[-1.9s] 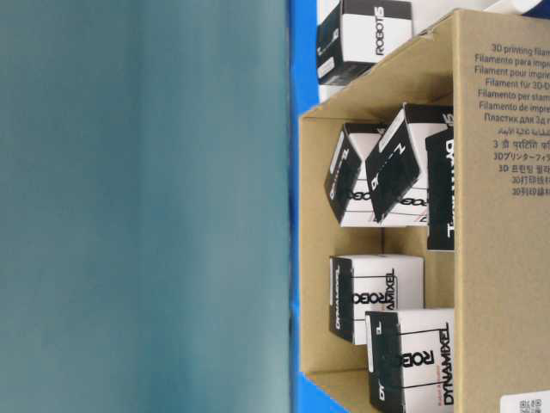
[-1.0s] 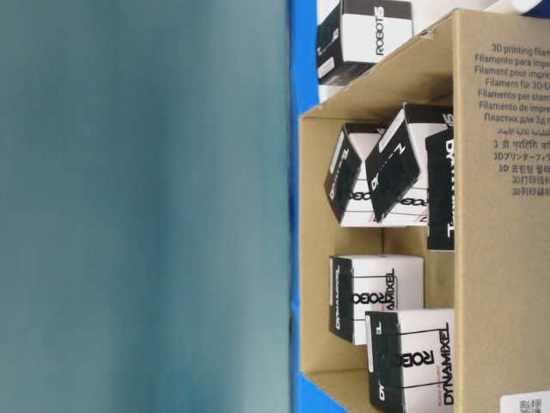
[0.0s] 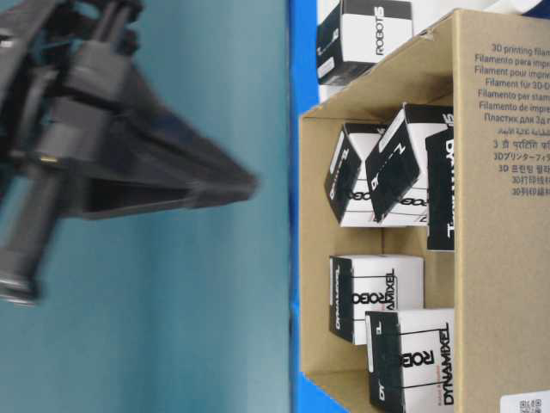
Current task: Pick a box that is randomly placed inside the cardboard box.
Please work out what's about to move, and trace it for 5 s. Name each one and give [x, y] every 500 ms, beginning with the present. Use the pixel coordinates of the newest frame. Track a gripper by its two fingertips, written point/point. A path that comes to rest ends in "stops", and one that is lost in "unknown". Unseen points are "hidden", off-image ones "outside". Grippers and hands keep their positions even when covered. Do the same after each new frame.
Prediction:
black and white Dynamixel box: [488, 189] [488, 189] [488, 189] [488, 189] [486, 193] [484, 197] [482, 202] [486, 209] [488, 207] [488, 185] [361, 160]
black two-finger gripper: [257, 180]/[253, 191] [355, 136]/[357, 159] [393, 115]/[391, 193] [432, 95]/[424, 226] [443, 103]/[433, 245] [447, 120]/[434, 260] [450, 137]/[436, 275] [455, 144]/[442, 280] [484, 136]/[476, 278] [515, 129]/[508, 257] [384, 114]/[372, 223]

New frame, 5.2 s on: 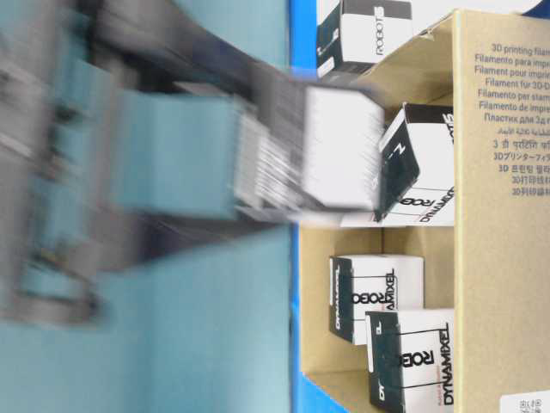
black and white Dynamixel box: [309, 151] [116, 62] [142, 5] hidden hidden hidden hidden hidden hidden hidden hidden
black two-finger gripper: [331, 108]/[316, 209] [121, 9]/[116, 113] [148, 0]/[148, 7] outside outside outside outside [345, 0]/[339, 1] [240, 14]/[228, 43] [116, 80]/[88, 115] [41, 147]/[4, 157]

